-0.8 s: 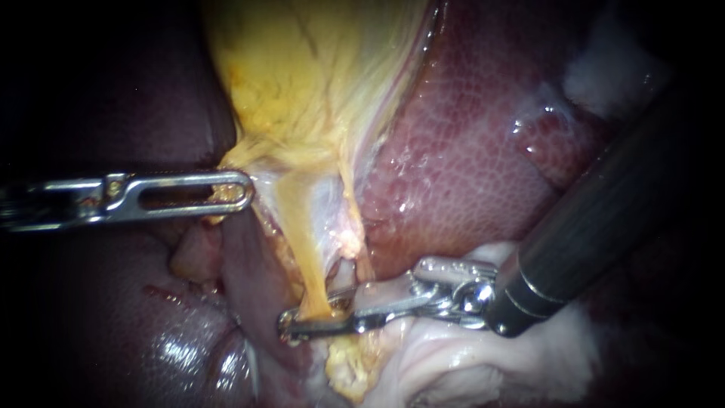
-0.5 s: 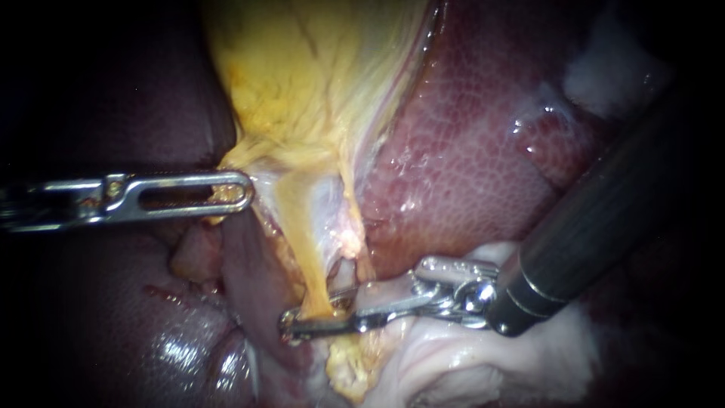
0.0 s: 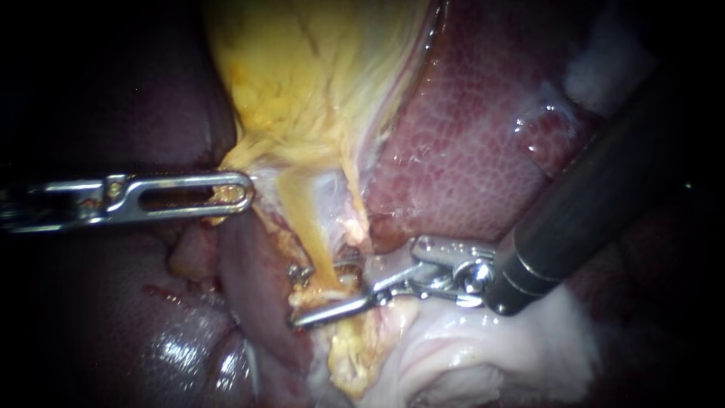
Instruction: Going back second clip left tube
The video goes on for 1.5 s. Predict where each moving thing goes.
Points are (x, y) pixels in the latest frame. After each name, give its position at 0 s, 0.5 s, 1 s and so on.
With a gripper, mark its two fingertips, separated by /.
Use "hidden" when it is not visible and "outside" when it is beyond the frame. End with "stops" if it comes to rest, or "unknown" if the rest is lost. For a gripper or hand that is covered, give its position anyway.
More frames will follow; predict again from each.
yellow gallbladder with duct: (321, 113) (321, 113) (322, 113) (340, 115)
white surgical clip: (323, 296) (329, 298) (332, 299) (342, 305)
left gripper: (253, 188)/(250, 197) (253, 190)/(250, 199) (257, 193)/(255, 201) (313, 206)/(310, 214)
right gripper: (290, 273)/(293, 323) (345, 257)/(355, 312) (420, 202)/(432, 267) (439, 194)/(451, 261)

